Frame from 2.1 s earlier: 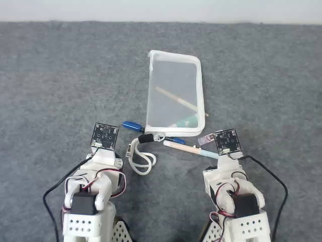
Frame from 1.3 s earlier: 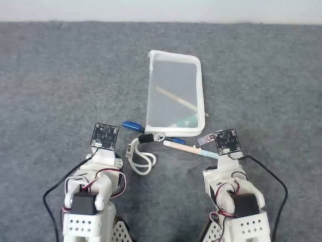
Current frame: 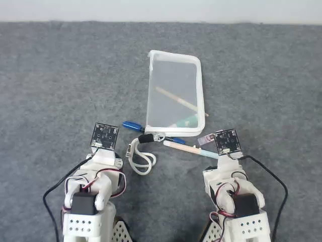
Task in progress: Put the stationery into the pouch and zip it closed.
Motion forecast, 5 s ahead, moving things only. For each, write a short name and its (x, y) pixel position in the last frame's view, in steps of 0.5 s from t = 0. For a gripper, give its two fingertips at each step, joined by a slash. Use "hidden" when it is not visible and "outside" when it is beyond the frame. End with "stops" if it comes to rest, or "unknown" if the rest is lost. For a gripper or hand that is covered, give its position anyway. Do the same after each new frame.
left gripper: (109, 155)/(113, 156) (109, 155)/(113, 156) (109, 155)/(113, 156) (106, 153)/(110, 154) (99, 149)/(104, 150) (91, 146)/(102, 144) (87, 146)/(115, 140) stops
right gripper: (212, 167)/(217, 166) (212, 167)/(217, 166) (212, 167)/(217, 166) (213, 166)/(218, 165) (216, 157)/(221, 156) (201, 135)/(207, 134) (165, 137)/(177, 134) (145, 138)/(164, 135) (143, 140)/(162, 137) (142, 142)/(159, 139) (144, 145)/(157, 141)

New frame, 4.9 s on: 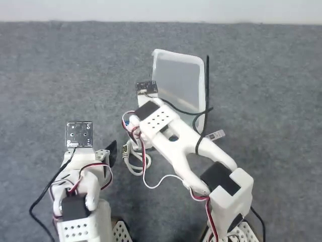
left gripper: (87, 146)/(116, 140) (82, 145)/(109, 140) stops
right gripper: (144, 145)/(158, 141) (145, 146)/(155, 142) (139, 138)/(145, 136) (146, 141)/(154, 138) (154, 144)/(162, 141) (160, 147)/(171, 142) (160, 148)/(177, 143) (157, 153)/(174, 149) (156, 156)/(171, 151) (157, 158)/(168, 153) (160, 158)/(167, 155)

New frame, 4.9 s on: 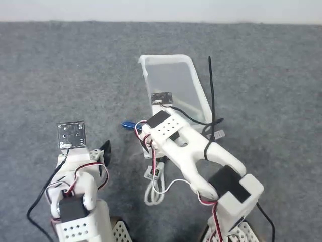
translucent white zip pouch: (176, 95) (175, 94) (177, 89) (177, 88) (176, 94) (175, 96) (174, 97) (172, 99) (171, 100) (172, 101) (170, 103)
left gripper: (82, 145)/(109, 140) (81, 143)/(110, 138) (84, 133)/(124, 130) (114, 124)/(153, 131) (123, 120)/(161, 130) (120, 121)/(155, 130) (120, 122)/(155, 132) (122, 123)/(157, 133) (124, 124)/(158, 135) (121, 124)/(154, 133) (121, 124)/(152, 132)
right gripper: (159, 159)/(166, 156) (163, 151)/(169, 148) (168, 134)/(175, 131) (168, 126)/(174, 123) (164, 128)/(169, 126) (161, 132)/(166, 129) (158, 133)/(164, 131) (155, 135)/(161, 132) (153, 136)/(158, 134) (154, 138)/(160, 135) (152, 143)/(157, 140)

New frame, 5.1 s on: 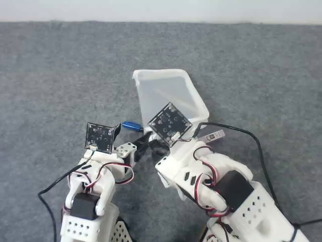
translucent white zip pouch: (170, 103) (156, 103) (151, 102) (147, 102) (147, 102) (149, 103) (149, 105) (146, 108) (138, 109) (131, 111) (125, 114)
left gripper: (121, 124)/(152, 132) (122, 120)/(126, 123) (115, 120)/(119, 123) (112, 119)/(116, 123) (109, 119)/(118, 123) (107, 118)/(119, 122) (112, 121)/(117, 124) (111, 125)/(116, 128) (104, 124)/(109, 127) (98, 122)/(102, 126) (90, 113)/(94, 115)
right gripper: (151, 144)/(156, 141) (156, 144)/(162, 141) (173, 132)/(179, 130) (187, 124)/(193, 121) (190, 121)/(196, 119) (185, 127)/(190, 125) (186, 134)/(200, 131) (197, 131)/(223, 130) (199, 129)/(224, 130) (202, 128)/(225, 130) (201, 128)/(223, 133)

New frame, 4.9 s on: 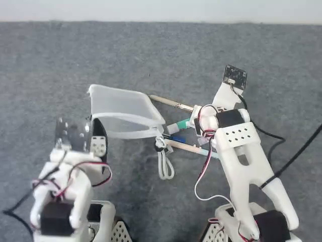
translucent white zip pouch: (125, 113) (122, 115) (113, 111) (103, 107) (98, 106) (98, 108) (98, 110) (98, 111) (99, 111) (102, 110) (104, 110)
small purple eraser: (211, 137) (211, 137) (211, 137) (211, 137) (211, 136) (212, 135) (212, 133) (195, 130) (169, 123) (147, 102) (125, 85)
left gripper: (92, 115)/(96, 118) (86, 104)/(90, 105) (75, 104)/(79, 105) (65, 104)/(69, 105) (59, 105)/(64, 105) (61, 106)/(65, 106) (62, 107)/(67, 107) (63, 107)/(67, 107) (64, 107)/(68, 107) (68, 107)/(72, 106) (70, 106)/(74, 106)
right gripper: (201, 128)/(224, 132) (204, 128)/(221, 137) (207, 129)/(219, 138) (209, 130)/(218, 139) (211, 130)/(217, 139) (211, 128)/(217, 135) (210, 126)/(218, 132) (194, 123)/(203, 125) (167, 117)/(178, 114) (142, 101)/(155, 96) (117, 87)/(131, 80)

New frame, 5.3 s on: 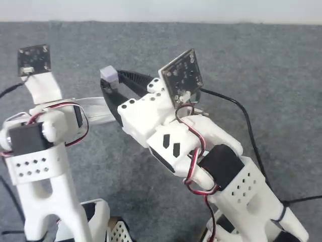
translucent white zip pouch: (104, 110) (104, 110) (104, 110) (105, 109) (106, 107) (106, 108) (106, 109) (106, 109) (106, 110) (101, 110) (89, 109)
small purple eraser: (110, 78) (109, 81) (104, 94) (101, 102) (100, 105) hidden hidden hidden hidden hidden hidden
left gripper: (70, 106)/(74, 106) (70, 106)/(74, 106) (70, 106)/(74, 106) (70, 106)/(74, 106) (70, 106)/(75, 106) (71, 106)/(75, 106) (71, 106)/(75, 106) (71, 107)/(75, 106) (71, 107)/(75, 106) (66, 107)/(70, 106) (53, 107)/(58, 106)
right gripper: (102, 80)/(117, 71) (101, 82)/(115, 72) (96, 95)/(109, 85) (93, 103)/(103, 92) (93, 106)/(102, 94) (96, 102)/(107, 88) (107, 102)/(119, 88) (129, 106)/(143, 95) (157, 110)/(175, 104) (172, 122)/(191, 116) (170, 146)/(185, 134)

